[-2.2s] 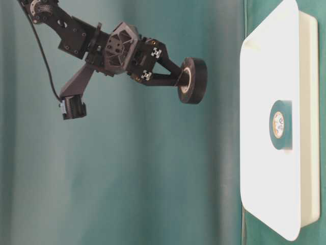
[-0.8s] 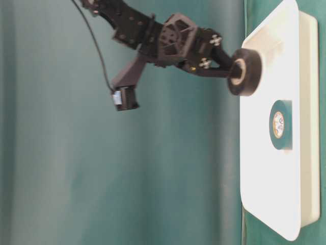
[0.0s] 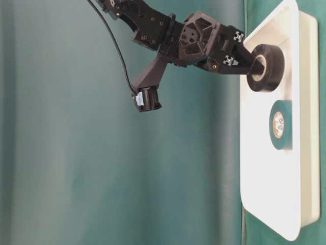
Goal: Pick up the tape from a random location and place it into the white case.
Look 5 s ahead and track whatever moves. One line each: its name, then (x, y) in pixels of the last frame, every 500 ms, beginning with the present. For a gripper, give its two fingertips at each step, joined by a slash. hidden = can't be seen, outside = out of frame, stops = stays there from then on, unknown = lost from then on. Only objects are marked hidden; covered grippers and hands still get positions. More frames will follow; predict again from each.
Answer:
black tape roll: (266, 68) (283, 69) stops
right gripper: (271, 69)/(267, 69) (274, 70)/(272, 69) (200, 69)/(198, 70) (184, 74)/(182, 74) (181, 76)/(170, 81) (151, 38)/(142, 41) outside outside outside outside outside

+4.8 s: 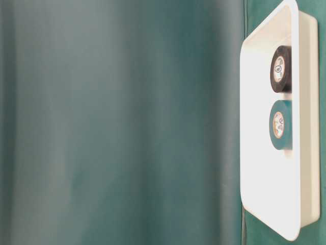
left gripper: outside outside (215, 184)/(208, 169) (210, 91)/(206, 87) (210, 48)/(205, 47) (234, 54)/(229, 54) (251, 58)/(247, 59) (256, 60)/(253, 60) (262, 61)/(258, 62) (277, 64)/(274, 65) (317, 63)/(317, 65)

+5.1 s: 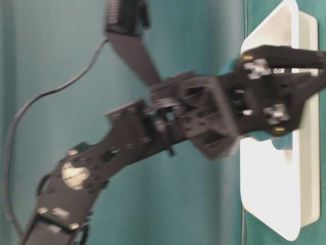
blue tape roll: hidden hidden hidden hidden hidden (283, 102) (199, 114) (169, 120) (168, 131) (168, 154) (167, 220)
left gripper: (325, 63)/(325, 64) outside outside outside outside (289, 103)/(286, 104) (210, 114)/(203, 115) (179, 119)/(173, 120) (178, 130)/(173, 128) (178, 155)/(174, 150) (177, 224)/(180, 213)

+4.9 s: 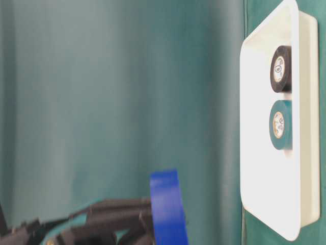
blue tape roll: (170, 217) (156, 232) (156, 215) (156, 199) (155, 196) (155, 195) (155, 196) (175, 195) (216, 187) (263, 177) (265, 173)
left gripper: (178, 220)/(182, 210) (173, 238)/(173, 226) (170, 216)/(167, 211) (166, 197)/(162, 197) (164, 194)/(160, 194) (164, 194)/(160, 194) (164, 194)/(160, 194) (184, 194)/(180, 194) (224, 187)/(220, 187) (270, 177)/(266, 176) (268, 171)/(265, 170)

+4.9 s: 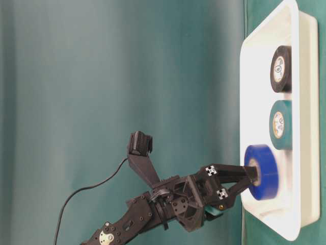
blue tape roll: (261, 172) (286, 178) stops
left gripper: (268, 172)/(264, 171) (262, 167)/(260, 166) (236, 161)/(234, 161) (216, 156)/(214, 155) (218, 155)/(215, 153) (215, 156)/(211, 153) (212, 157)/(208, 152) outside outside outside outside

